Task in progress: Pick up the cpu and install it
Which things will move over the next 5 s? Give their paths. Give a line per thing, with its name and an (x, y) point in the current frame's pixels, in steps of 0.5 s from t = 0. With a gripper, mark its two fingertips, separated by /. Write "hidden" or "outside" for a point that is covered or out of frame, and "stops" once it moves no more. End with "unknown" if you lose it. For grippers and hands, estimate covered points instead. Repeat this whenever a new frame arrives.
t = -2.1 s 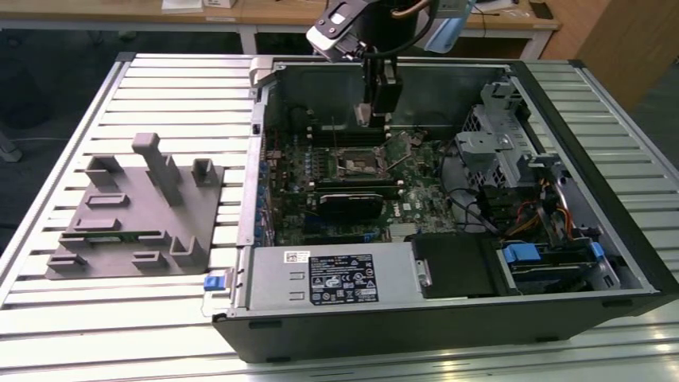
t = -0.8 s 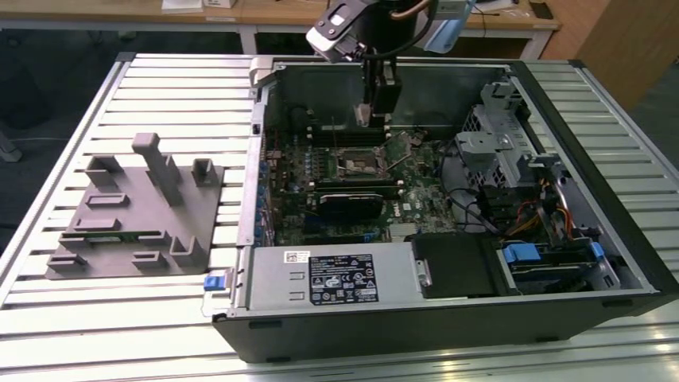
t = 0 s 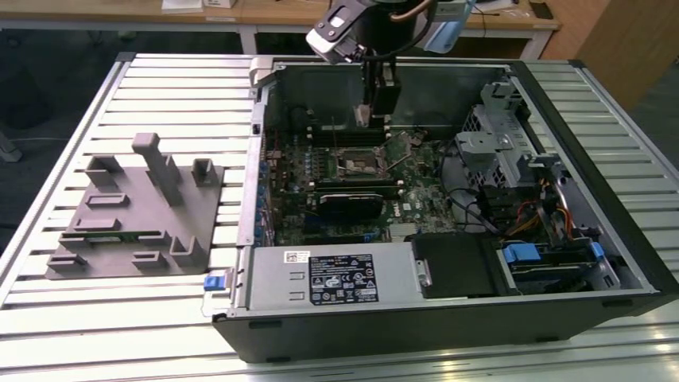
silver square CPU: (371, 116) (369, 123) (369, 124) (368, 126) (368, 127) (368, 129) (367, 131) stops
black robot gripper: (377, 127)/(369, 106) (375, 133)/(367, 113) (375, 135)/(367, 114) (375, 136)/(367, 116) (374, 138)/(367, 118) (373, 139)/(366, 119) (373, 141)/(366, 121) stops

